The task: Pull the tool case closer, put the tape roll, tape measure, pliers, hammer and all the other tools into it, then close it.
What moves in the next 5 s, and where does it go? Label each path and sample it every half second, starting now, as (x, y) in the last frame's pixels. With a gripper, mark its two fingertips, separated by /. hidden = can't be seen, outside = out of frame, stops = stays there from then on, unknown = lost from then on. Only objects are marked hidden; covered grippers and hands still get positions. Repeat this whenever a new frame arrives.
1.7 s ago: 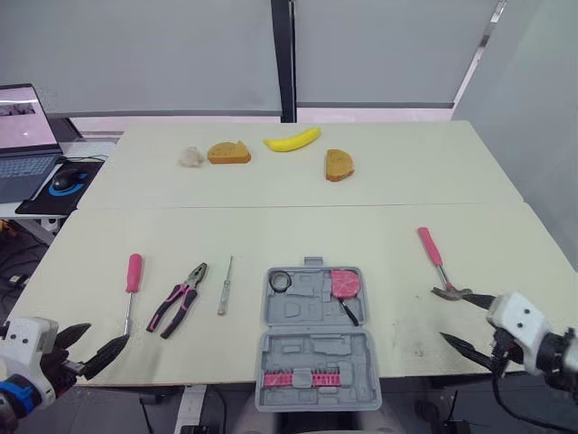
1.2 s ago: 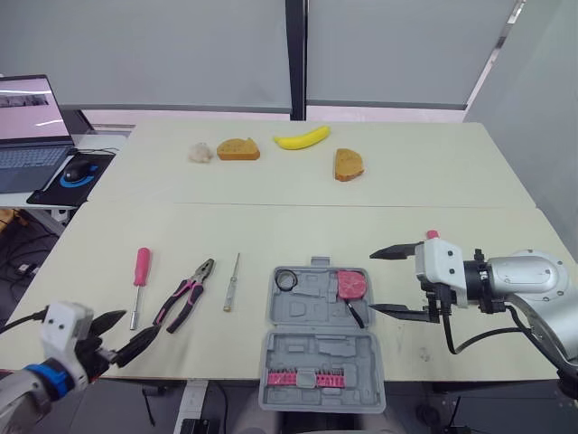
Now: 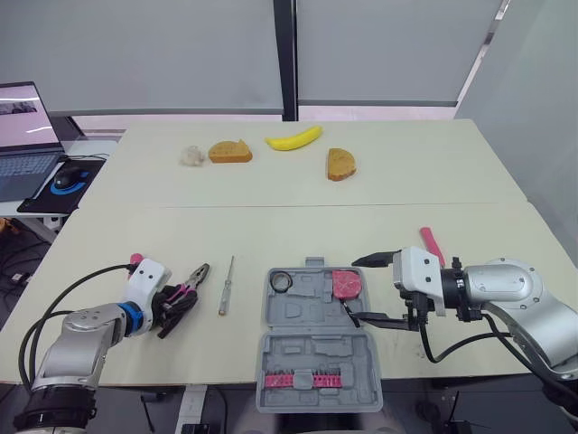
pink and black pliers: (179, 300) (223, 296) (268, 292) (312, 288) (310, 290) (306, 290) (303, 295) (321, 283) (306, 299) (305, 307) (303, 308)
left gripper: (183, 286)/(197, 295) (228, 285)/(238, 295) (272, 283)/(279, 296) (316, 282)/(320, 297) (315, 283)/(319, 298) (312, 284)/(317, 299) (310, 277)/(312, 310) (259, 269)/(253, 315) (245, 289)/(235, 340) (245, 284)/(237, 333) (247, 278)/(240, 327)
right gripper: (352, 263)/(350, 315) (353, 263)/(347, 312) (353, 263)/(344, 310) (353, 262)/(340, 307) (332, 273)/(326, 303) (322, 288)/(321, 297) (321, 292)/(320, 299) (341, 281)/(341, 290) (323, 294)/(323, 301) (319, 302)/(319, 309) (312, 296)/(312, 308)

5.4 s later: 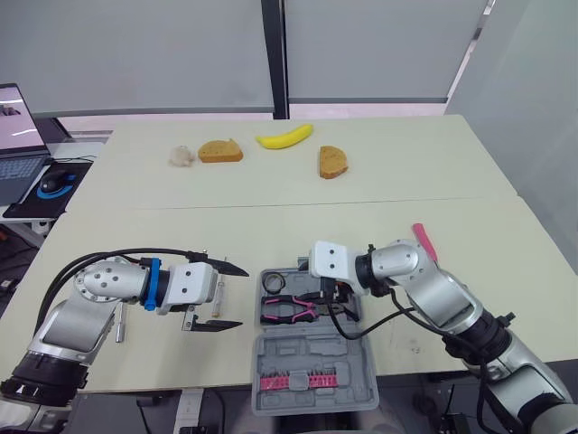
pink and black pliers: (303, 308) (303, 308) (303, 308) (303, 308) (303, 308) (303, 308) (303, 308) (306, 300) (305, 285) (304, 272) (303, 273)
grey tool case: (316, 338) (316, 338) (316, 338) (316, 338) (316, 338) (316, 338) (315, 338) (316, 330) (315, 312) (313, 298) (311, 298)
left gripper: (249, 275)/(243, 324) (248, 278)/(242, 327) (238, 277)/(236, 323) (233, 285)/(235, 326) (247, 314)/(247, 331) (257, 331)/(257, 334) (265, 328)/(264, 331) (271, 317)/(270, 320) (271, 301)/(270, 303) (271, 288)/(270, 290) (269, 288)/(268, 290)
right gripper: (298, 267)/(296, 297) (293, 297)/(293, 302) (299, 282)/(299, 285) (333, 280)/(333, 284) (360, 307)/(360, 310) (372, 324)/(372, 326) (361, 324)/(361, 326) (359, 316)/(359, 319) (356, 299)/(356, 302) (353, 286)/(353, 288) (351, 286)/(351, 288)

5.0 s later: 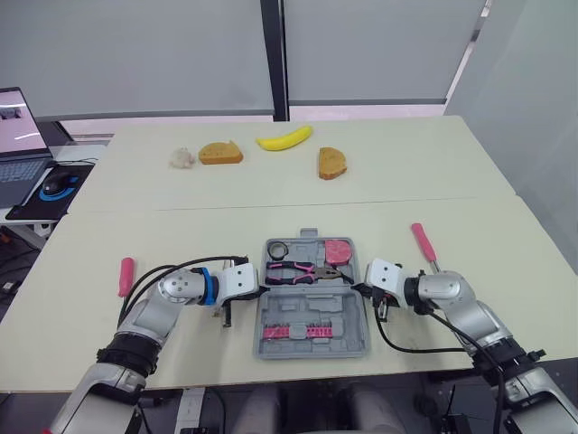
left gripper: (269, 288)/(268, 290) (214, 261)/(215, 264) (120, 286)/(141, 292) (79, 327)/(118, 333) (83, 330)/(123, 333) (104, 318)/(143, 324) (124, 307)/(163, 314) (164, 302)/(202, 301) (201, 284)/(238, 283) (219, 282)/(247, 280) (232, 279)/(238, 280)
right gripper: (351, 286)/(351, 288) (410, 265)/(410, 268) (478, 265)/(468, 276) (499, 292)/(471, 324) (491, 290)/(466, 322) (436, 274)/(422, 315) (381, 257)/(379, 308) (343, 256)/(346, 307) (340, 257)/(343, 307) stops

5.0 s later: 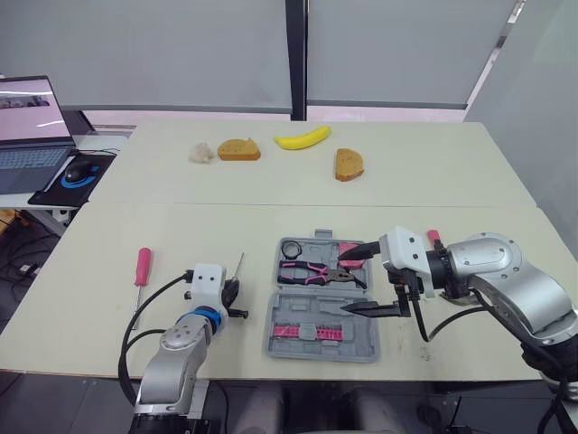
clear tester screwdriver: (232, 283) (228, 261) (260, 276) (292, 291) (306, 298) stops
left gripper: (232, 279)/(238, 280) (228, 257)/(235, 259) (262, 273)/(266, 276) (295, 288)/(297, 293) (308, 294)/(309, 301) (309, 294)/(310, 303) (307, 282)/(309, 305) (304, 291)/(305, 299) (306, 298)/(307, 302) (303, 291)/(303, 295) (239, 302)/(251, 303)
right gripper: (338, 259)/(340, 308) (341, 261)/(342, 313) (356, 272)/(354, 322) (371, 282)/(365, 331) (377, 287)/(369, 335) (377, 287)/(369, 335) (377, 285)/(369, 332) (377, 285)/(368, 332) (377, 285)/(368, 331) (375, 280)/(365, 327) (414, 283)/(396, 322)

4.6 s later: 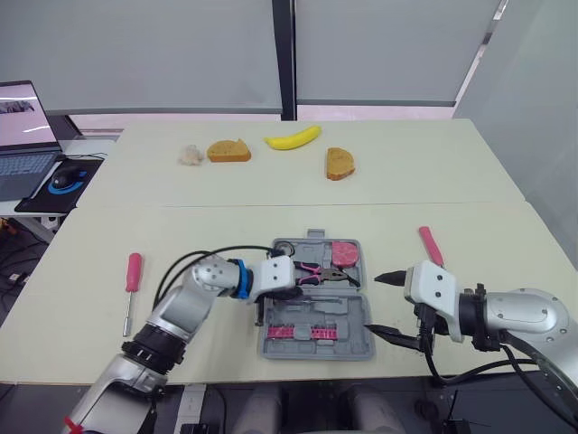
pink-handled hammer: (439, 265) (439, 265) (439, 265) (439, 265) (439, 265) (439, 265) (439, 265) (439, 265) (439, 265) (431, 263) (361, 297)
left gripper: (302, 289)/(303, 293) (223, 305)/(238, 305) (145, 321)/(173, 318) (66, 336)/(108, 330) (83, 339)/(123, 338) (163, 286)/(190, 310) (259, 257)/(265, 303) (292, 255)/(294, 306) (292, 257)/(293, 308) (261, 269)/(260, 319) (225, 295)/(220, 345)
right gripper: (374, 278)/(364, 325) (424, 284)/(404, 321) (473, 290)/(445, 317) (523, 296)/(485, 313) (518, 307)/(482, 328) (497, 282)/(462, 307) (479, 261)/(449, 281) (449, 256)/(427, 269) (444, 263)/(437, 269) (439, 265)/(433, 270) (369, 292)/(368, 299)

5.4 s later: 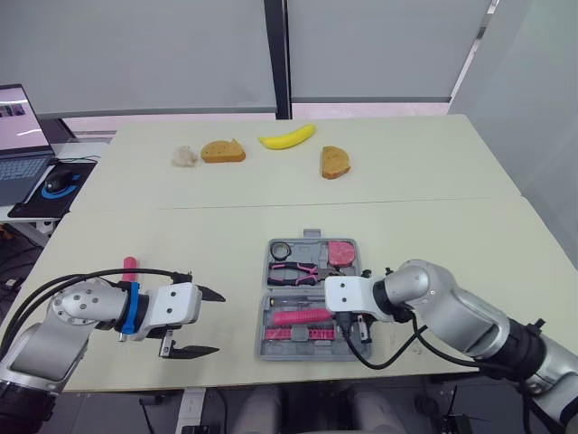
left gripper: (226, 300)/(219, 349) (229, 298)/(223, 348) (232, 298)/(226, 348) (235, 298)/(229, 348) (238, 298)/(232, 347) (239, 298)/(235, 346) (210, 286)/(218, 326) (86, 271)/(128, 280) (31, 328)/(78, 316) (51, 319)/(95, 312) (70, 311)/(112, 307)
right gripper: (333, 311)/(333, 318) (321, 315)/(321, 321) (318, 313)/(318, 319) (315, 312)/(315, 317) (312, 310)/(312, 315) (311, 311)/(311, 315) (339, 299)/(338, 302) (462, 287)/(457, 292) (479, 296)/(462, 313) (432, 265)/(420, 298) (388, 239)/(382, 286)

